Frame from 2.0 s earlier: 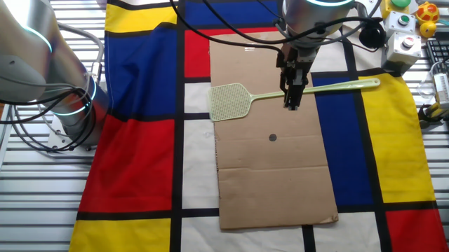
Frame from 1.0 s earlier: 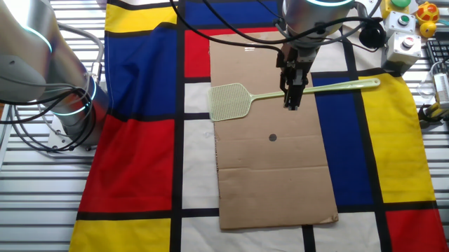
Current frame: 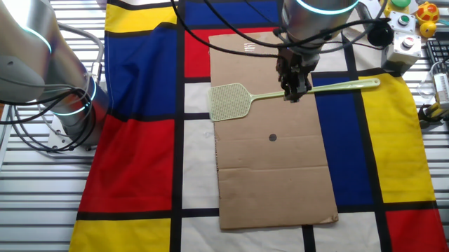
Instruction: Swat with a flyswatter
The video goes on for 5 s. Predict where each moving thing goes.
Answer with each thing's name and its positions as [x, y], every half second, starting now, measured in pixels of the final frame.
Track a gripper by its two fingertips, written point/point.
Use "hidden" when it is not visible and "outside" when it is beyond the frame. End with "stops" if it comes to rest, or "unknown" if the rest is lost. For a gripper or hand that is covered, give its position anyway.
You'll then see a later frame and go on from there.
gripper: [283, 80]/[289, 99] [285, 89]/[285, 90] [288, 87]/[288, 87] [308, 85]/[308, 85] [330, 86]/[330, 86] [334, 87]/[334, 87] [335, 86]/[335, 86] [334, 87]/[334, 87] [335, 84]/[335, 85] [328, 83]/[331, 89] [322, 85]/[325, 93]

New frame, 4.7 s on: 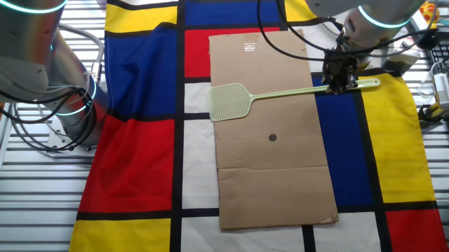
gripper: [325, 85]/[328, 91] [319, 81]/[323, 93] [316, 82]/[320, 93] [314, 83]/[318, 94] [315, 86]/[318, 92] [315, 87]/[318, 92] [314, 87]/[317, 93] [314, 87]/[317, 93] [315, 89]/[316, 92] [319, 86]/[321, 89] [319, 85]/[320, 88]

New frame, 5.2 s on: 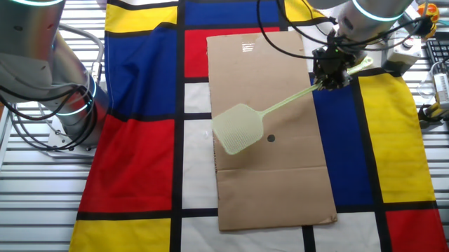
light green flyswatter: [290, 100] [293, 102] [296, 101] [298, 101] [301, 102] [299, 100] [295, 78] [297, 81] [299, 84] stops
gripper: [318, 85]/[320, 88] [321, 81]/[323, 84] [326, 76]/[329, 78] [326, 76]/[329, 79] [327, 76]/[330, 78] [326, 75]/[328, 77] [318, 57]/[321, 59] [317, 55]/[320, 57] stops

